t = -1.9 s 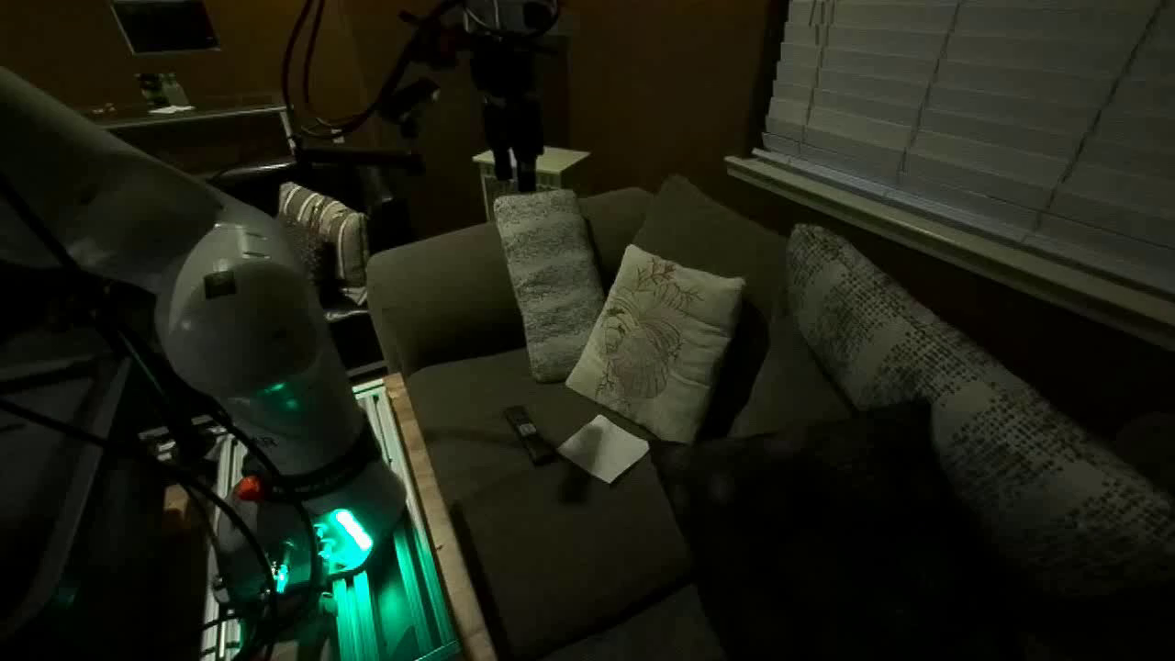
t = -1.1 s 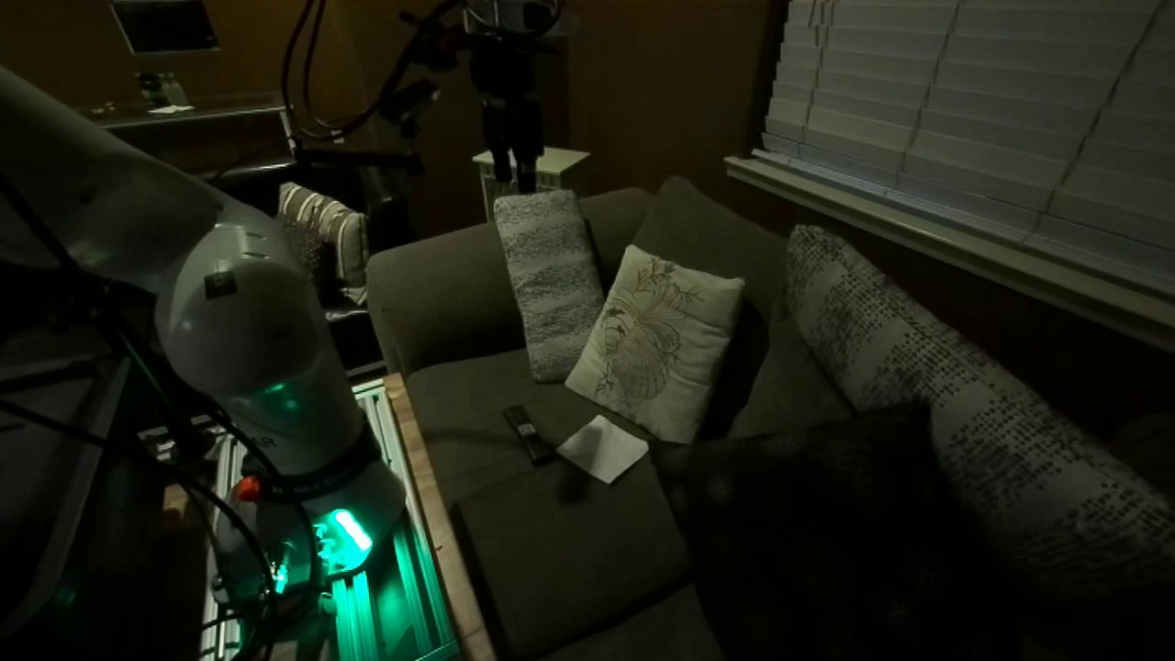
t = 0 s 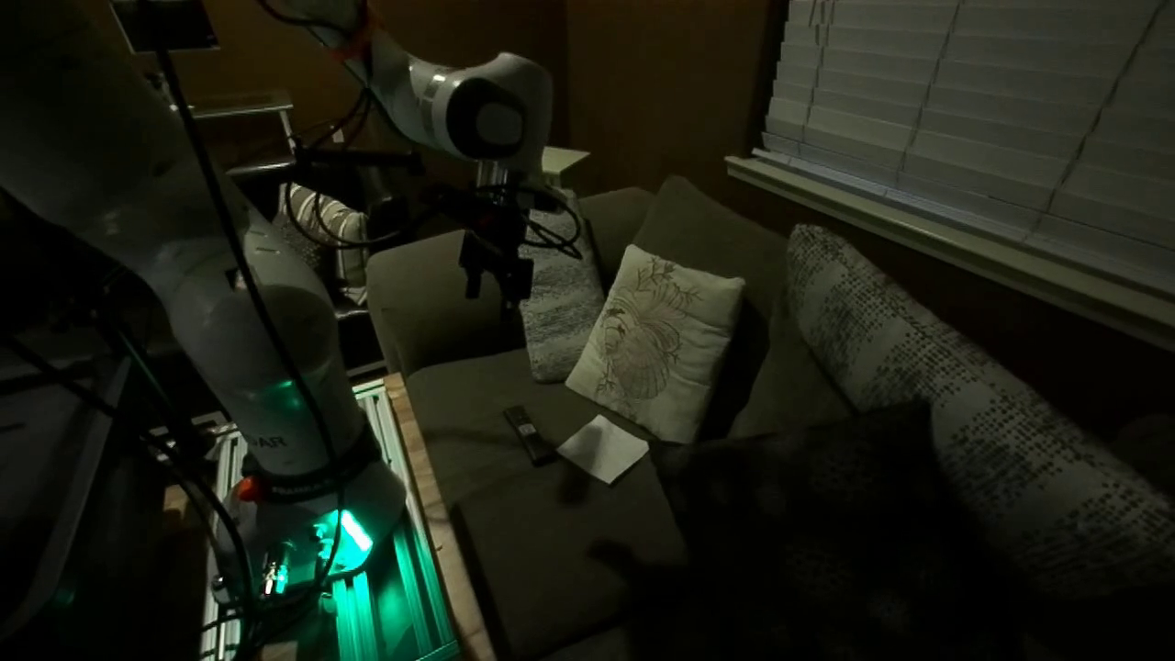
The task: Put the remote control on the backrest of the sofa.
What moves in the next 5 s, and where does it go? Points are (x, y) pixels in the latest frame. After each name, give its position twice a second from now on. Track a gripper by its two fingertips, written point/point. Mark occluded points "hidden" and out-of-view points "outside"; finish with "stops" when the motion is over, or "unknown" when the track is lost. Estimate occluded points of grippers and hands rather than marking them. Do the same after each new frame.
gripper: (507, 320)/(476, 300) (525, 329)/(485, 322) (540, 386)/(496, 384) (540, 401)/(496, 395) (577, 413)/(533, 415) (559, 418)/(519, 420) (579, 415)/(541, 421) (570, 402)/(535, 411) (543, 403)/(509, 411) (539, 416)/(508, 426) (540, 412)/(508, 421)

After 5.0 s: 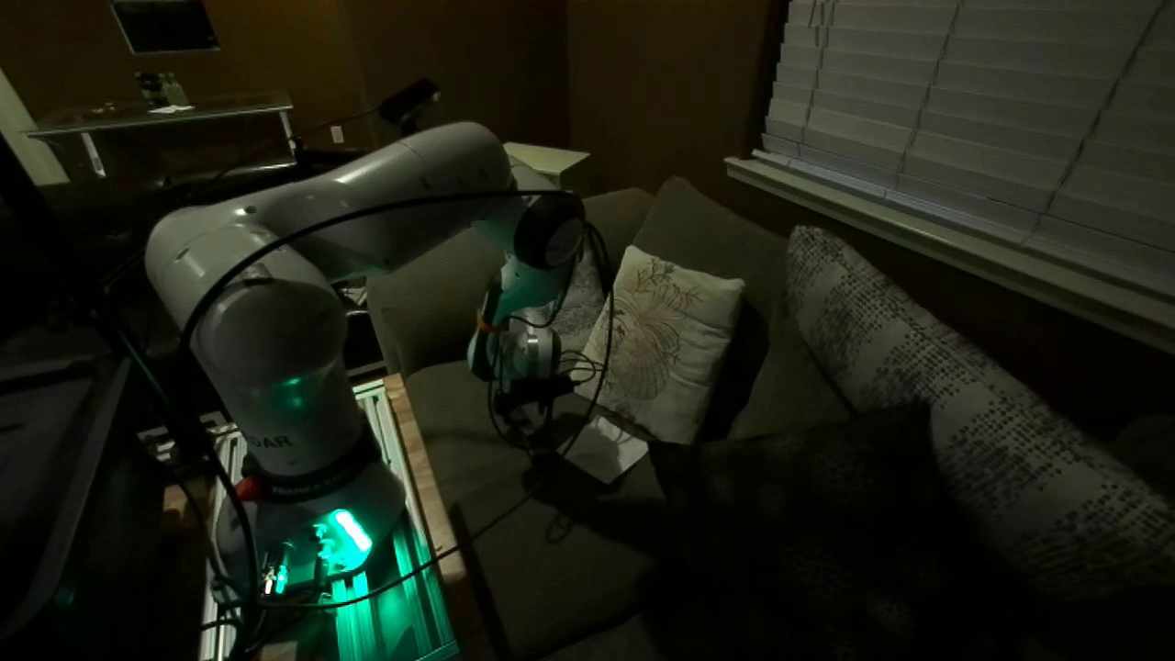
black remote control: (529, 435) (529, 435) (532, 437) (551, 429) (573, 418) (598, 404) (616, 392) (653, 356) (731, 301) (730, 291) (755, 228)
gripper: (540, 412)/(508, 421) (537, 420)/(504, 426) (545, 428)/(514, 433) (543, 432)/(525, 435) (581, 404)/(562, 407) (621, 380)/(599, 383) (618, 386)/(597, 388) (664, 339)/(643, 342) (742, 282)/(718, 287) (740, 273)/(716, 276) (769, 215)/(744, 217)

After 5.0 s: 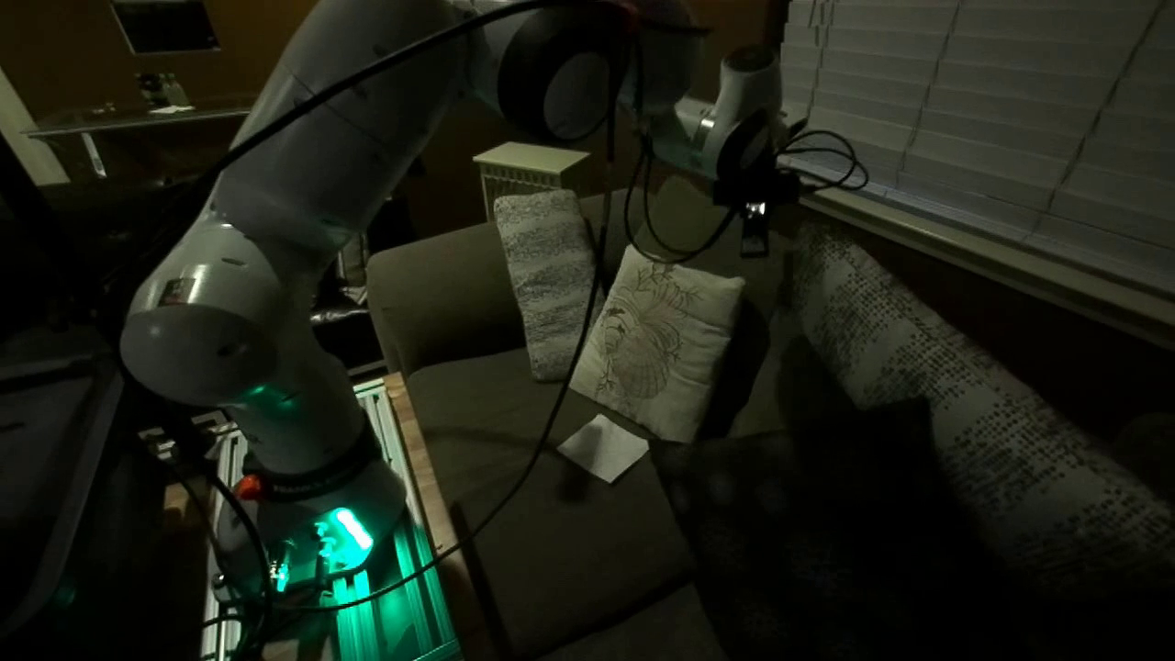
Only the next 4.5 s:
black remote control: (755, 228) (756, 220) (749, 220) (735, 243) (738, 261) (747, 254) (736, 242) (724, 251) (725, 259) (727, 264)
gripper: (769, 215)/(744, 217) (782, 209)/(757, 208) (757, 205)/(733, 203) (745, 249)/(722, 247) (755, 263)/(732, 265) (758, 250)/(736, 254) (745, 231)/(722, 234) (731, 244)/(709, 246) (736, 253)/(714, 256) (740, 256)/(715, 261)

